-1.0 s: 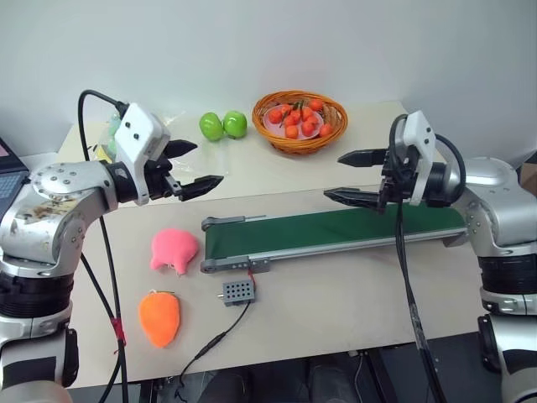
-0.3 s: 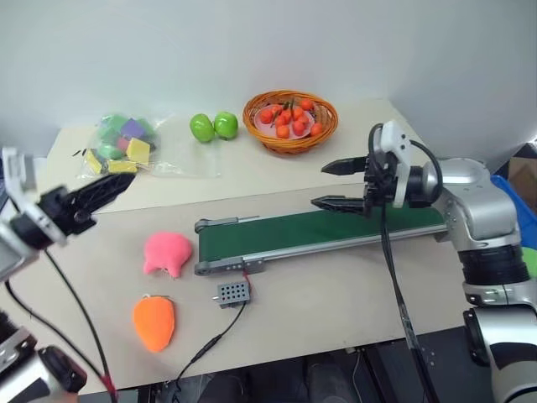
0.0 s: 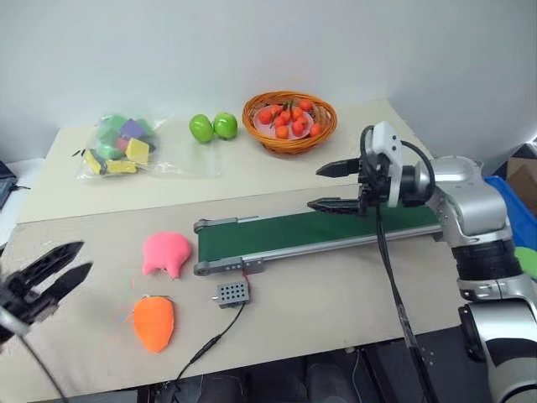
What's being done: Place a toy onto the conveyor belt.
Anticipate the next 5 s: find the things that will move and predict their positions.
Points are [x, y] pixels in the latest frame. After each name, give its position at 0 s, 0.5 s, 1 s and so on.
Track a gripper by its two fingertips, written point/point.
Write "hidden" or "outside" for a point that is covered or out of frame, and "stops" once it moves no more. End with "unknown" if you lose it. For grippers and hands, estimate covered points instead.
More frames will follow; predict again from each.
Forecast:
orange carrot plush toy: [154, 322] [157, 319] [156, 320] [167, 316] [180, 311] [152, 273] [189, 198] [216, 233] [229, 233] [252, 236] [301, 228]
left gripper: [84, 242]/[92, 263] [91, 314]/[103, 338] [125, 309]/[131, 332] [156, 307]/[156, 324] [183, 307]/[177, 317] [156, 269]/[153, 276] [189, 202]/[186, 207] [215, 228]/[211, 237] [226, 226]/[222, 241] [223, 211]/[225, 245] [216, 215]/[227, 254]
right gripper: [315, 173]/[306, 204] [308, 175]/[301, 207] [306, 199]/[310, 232] [300, 210]/[305, 247] [295, 214]/[302, 252] [295, 213]/[302, 251] [293, 212]/[298, 249] [292, 208]/[296, 245] [294, 207]/[296, 244] [296, 207]/[298, 242] [332, 191]/[328, 225]

